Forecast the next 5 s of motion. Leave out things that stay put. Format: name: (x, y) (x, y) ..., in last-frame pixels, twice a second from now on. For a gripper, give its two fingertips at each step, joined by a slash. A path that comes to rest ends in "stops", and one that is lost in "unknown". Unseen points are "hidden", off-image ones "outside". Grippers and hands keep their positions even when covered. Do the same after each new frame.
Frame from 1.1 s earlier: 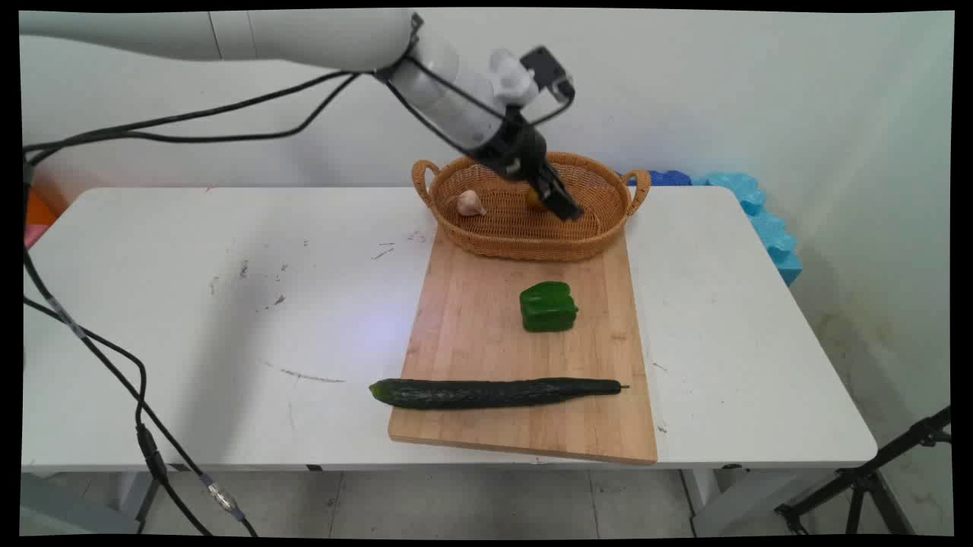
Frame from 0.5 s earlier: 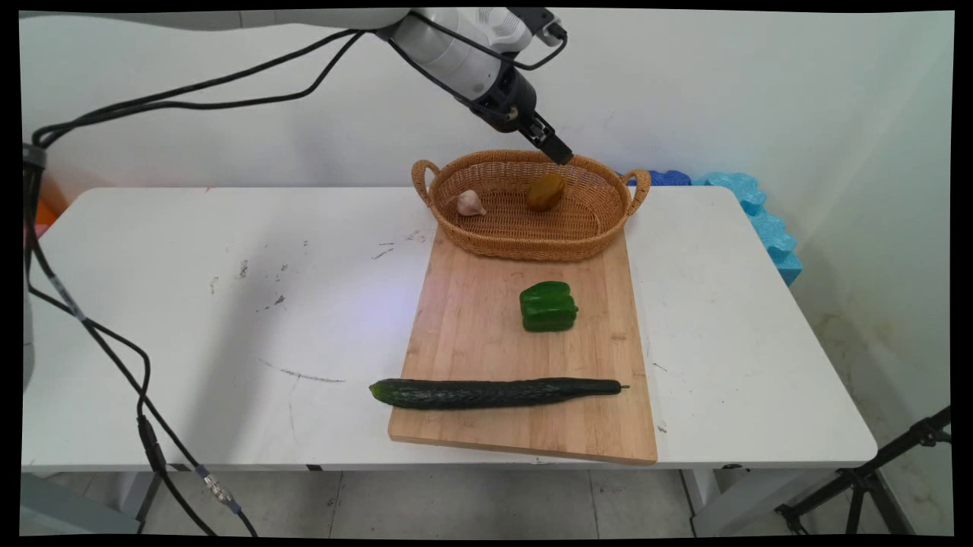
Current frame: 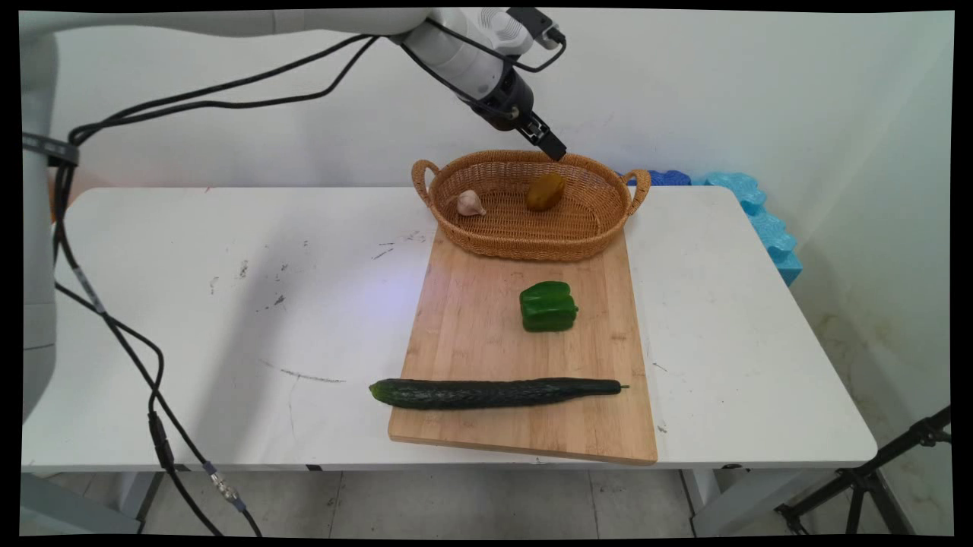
brown kiwi fruit: (546, 191) (546, 191) (546, 191) (546, 191) (547, 191) (554, 189) (557, 178) (555, 164) (539, 164) (510, 197) (478, 247)
black robot gripper: (558, 160)/(564, 149) (552, 176)/(558, 166) (550, 201)/(556, 188) (552, 208)/(557, 195) (553, 209)/(557, 194) (556, 207)/(561, 190) (558, 199)/(563, 180) (550, 188)/(558, 167) (527, 190)/(539, 168) (493, 223)/(508, 202) (456, 273)/(473, 253)

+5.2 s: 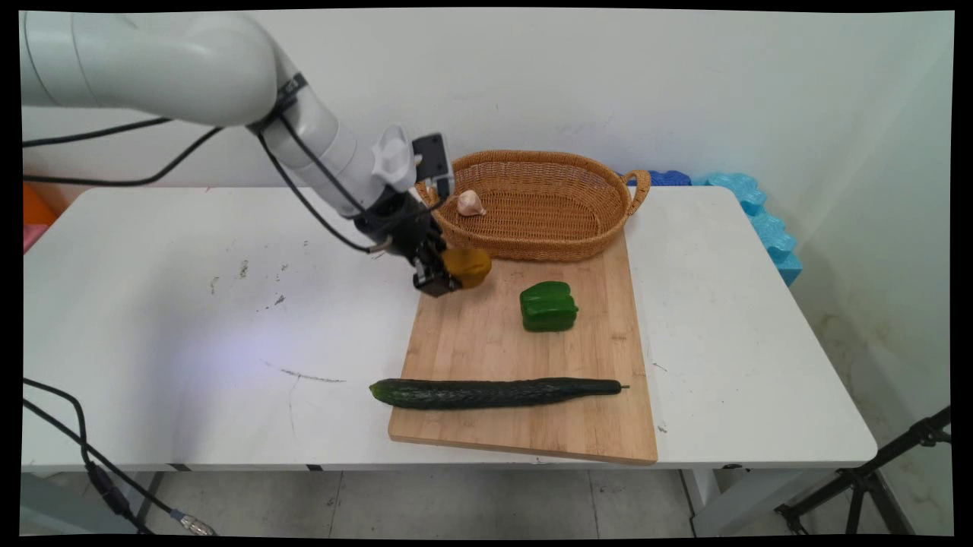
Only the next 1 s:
brown kiwi fruit: (465, 267) (467, 287) (469, 307)
black robot gripper: (441, 293)/(459, 273) (445, 316)/(461, 296) (449, 339)/(463, 319)

